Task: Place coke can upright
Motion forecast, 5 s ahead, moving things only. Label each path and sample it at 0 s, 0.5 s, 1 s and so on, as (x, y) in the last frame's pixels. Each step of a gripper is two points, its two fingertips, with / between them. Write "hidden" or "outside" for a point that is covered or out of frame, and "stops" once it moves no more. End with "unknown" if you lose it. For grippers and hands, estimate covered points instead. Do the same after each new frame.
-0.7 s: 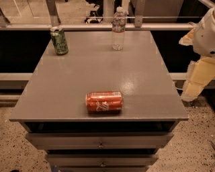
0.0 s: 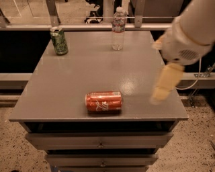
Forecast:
red coke can: (104, 101) (104, 101) (104, 101) (104, 101) (104, 101) (104, 101) (104, 101) (103, 101) (103, 89) (106, 72) (110, 60)
robot gripper: (155, 101)/(154, 46) (131, 109)/(133, 55) (106, 116)/(112, 63) (101, 121)/(107, 69) (95, 121)/(102, 71) (91, 124)/(99, 75) (91, 119)/(97, 84) (91, 112)/(95, 92) (90, 98)/(95, 79) (92, 78)/(97, 60) (98, 64)/(104, 49)

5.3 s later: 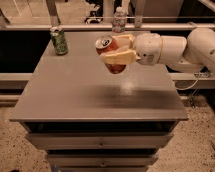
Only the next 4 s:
red coke can: (111, 55) (115, 57) (120, 59) (125, 62) (131, 66) (135, 70) (139, 76) (143, 78) (148, 78)
robot gripper: (101, 58)/(107, 44) (107, 60)/(112, 46) (112, 61)/(117, 48) (118, 63)/(123, 51) (124, 67)/(129, 55) (129, 72)/(133, 60) (134, 78)/(138, 66) (138, 81)/(143, 68) (144, 84)/(149, 70)

